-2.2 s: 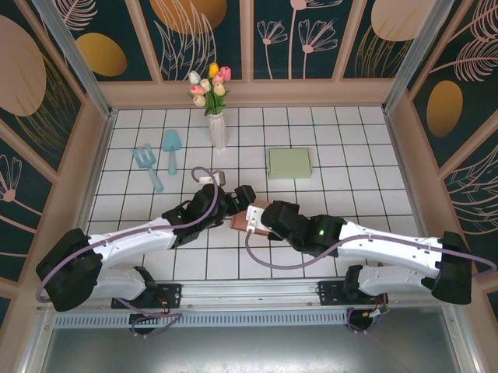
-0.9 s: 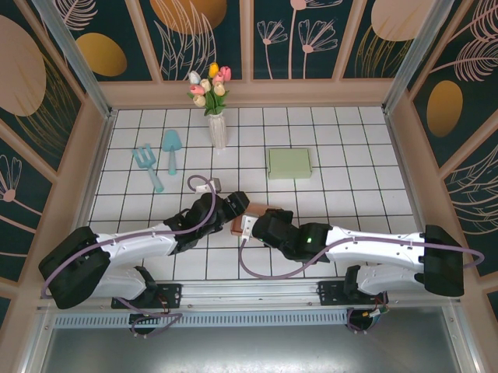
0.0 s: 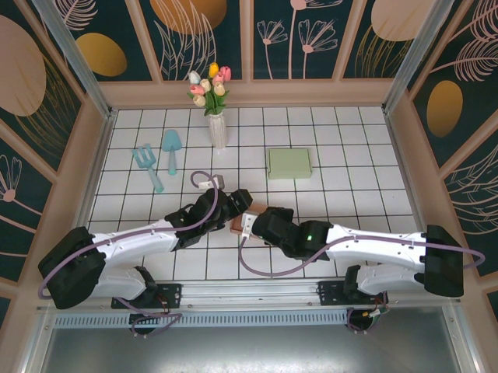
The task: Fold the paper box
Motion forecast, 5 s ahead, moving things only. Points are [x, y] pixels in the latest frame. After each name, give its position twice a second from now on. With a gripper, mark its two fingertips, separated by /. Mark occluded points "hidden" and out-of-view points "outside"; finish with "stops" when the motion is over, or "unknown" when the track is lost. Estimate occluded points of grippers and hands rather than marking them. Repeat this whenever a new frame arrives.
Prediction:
robot's left gripper: [237, 203]/[249, 195] [235, 207]/[248, 200] [224, 212]/[237, 205] [220, 208]/[233, 202] [228, 213]/[242, 209] [227, 214]/[241, 210] [222, 216]/[236, 211] [218, 216]/[235, 211] [220, 211]/[247, 207] [223, 215]/[248, 212] [225, 222]/[249, 219]
robot's right gripper: [268, 213]/[268, 213] [267, 218]/[267, 218] [266, 231]/[266, 231] [265, 240]/[265, 239] [264, 249]/[263, 236] [255, 240]/[262, 222] [271, 214]/[289, 205] [270, 219]/[286, 213] [270, 222]/[286, 216] stops

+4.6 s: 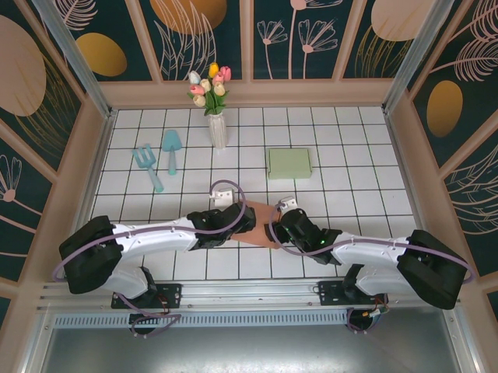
robot's left gripper: [223, 217]/[248, 214] [226, 223]/[249, 220] [224, 225]/[248, 222] [227, 228]/[249, 222] [230, 234]/[252, 228] [227, 237]/[248, 226] [228, 243]/[249, 231] [231, 242]/[248, 231] [228, 240]/[243, 231] stops

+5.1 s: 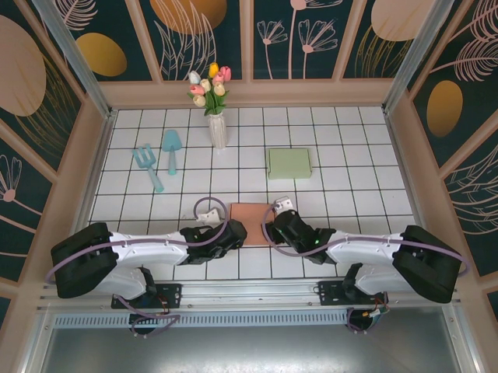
robot's right gripper: [266, 223]/[282, 217] [266, 225]/[278, 220] [271, 236]/[282, 233] [267, 238]/[276, 236] [268, 237]/[276, 236] [271, 237]/[277, 235] [271, 236]/[278, 235] [272, 235]/[278, 234] [272, 234]/[278, 233] [275, 239]/[280, 238] [274, 240]/[282, 239]

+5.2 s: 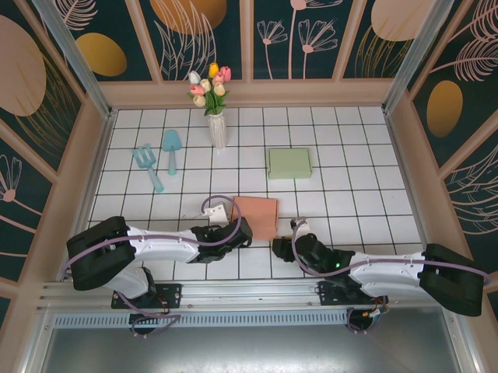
salmon pink paper box: [254, 218] [254, 217] [254, 216] [254, 215] [253, 213] [253, 211] [251, 206] [251, 203] [244, 200] stops
robot's left gripper: [227, 229]/[241, 223] [227, 228]/[241, 222] [227, 227]/[240, 222] [227, 226]/[240, 221] [229, 225]/[241, 219] [228, 224]/[241, 218] [228, 220]/[241, 215] [228, 217]/[242, 213] [224, 222]/[240, 219] [210, 194]/[227, 189] [202, 193]/[219, 190]
robot's right gripper: [274, 240]/[283, 238] [271, 238]/[279, 237] [269, 238]/[275, 237] [271, 235]/[276, 234] [273, 231]/[278, 230] [273, 229]/[278, 228] [272, 223]/[277, 222] [271, 218]/[276, 217] [267, 213]/[272, 212] [261, 209]/[266, 208] [266, 206]/[273, 205]

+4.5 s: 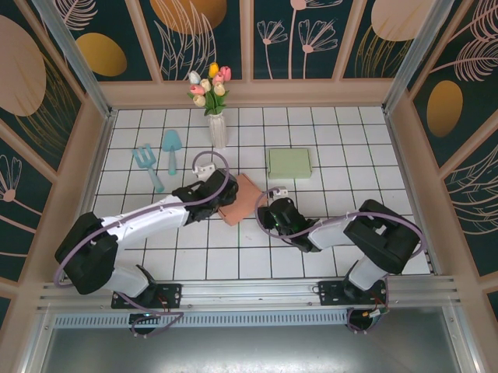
salmon pink paper box: [242, 200] [242, 199] [241, 198] [242, 196] [243, 194] [246, 196] [248, 201] [249, 203] stops
robot's left gripper: [211, 194]/[228, 189] [202, 193]/[219, 190] [205, 194]/[221, 190] [208, 192]/[223, 189] [214, 191]/[227, 187] [217, 193]/[229, 189] [220, 205]/[235, 201] [220, 182]/[238, 178] [237, 179]/[254, 180] [246, 181]/[259, 181] [246, 185]/[261, 185]
robot's right gripper: [261, 209]/[266, 208] [266, 206]/[273, 205] [259, 201]/[265, 200] [256, 206]/[260, 205] [253, 203]/[257, 203] [252, 204]/[255, 204] [263, 201]/[266, 201] [284, 193]/[284, 193] [280, 201]/[280, 201] [276, 199]/[276, 199] [277, 196]/[277, 196]

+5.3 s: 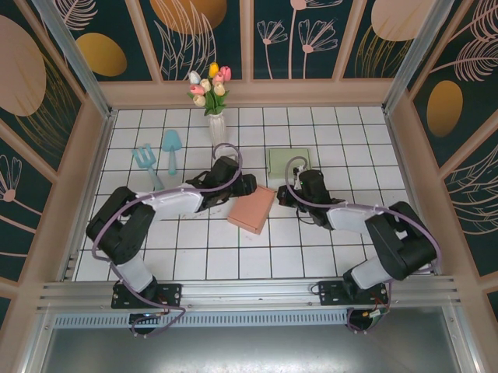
salmon pink paper box: [251, 207] [252, 207] [252, 207] [252, 207] [252, 212] [251, 210] [251, 210] [251, 210] [249, 196] [240, 176] [230, 166]
robot's left gripper: [234, 185]/[252, 183] [218, 209]/[235, 206] [225, 208]/[241, 204] [230, 215]/[245, 212] [222, 206]/[237, 200] [204, 212]/[219, 206] [220, 220]/[233, 213] [224, 223]/[237, 216] [226, 204]/[240, 196] [219, 169]/[232, 160] [208, 167]/[222, 156]
robot's right gripper: [279, 191]/[279, 191] [278, 228]/[278, 228] [267, 232]/[267, 232] [260, 230]/[260, 230] [250, 233]/[250, 233] [256, 211]/[273, 209] [264, 194]/[280, 191] [260, 199]/[275, 195] [261, 196]/[271, 194] [252, 179]/[263, 179] [241, 163]/[252, 163]

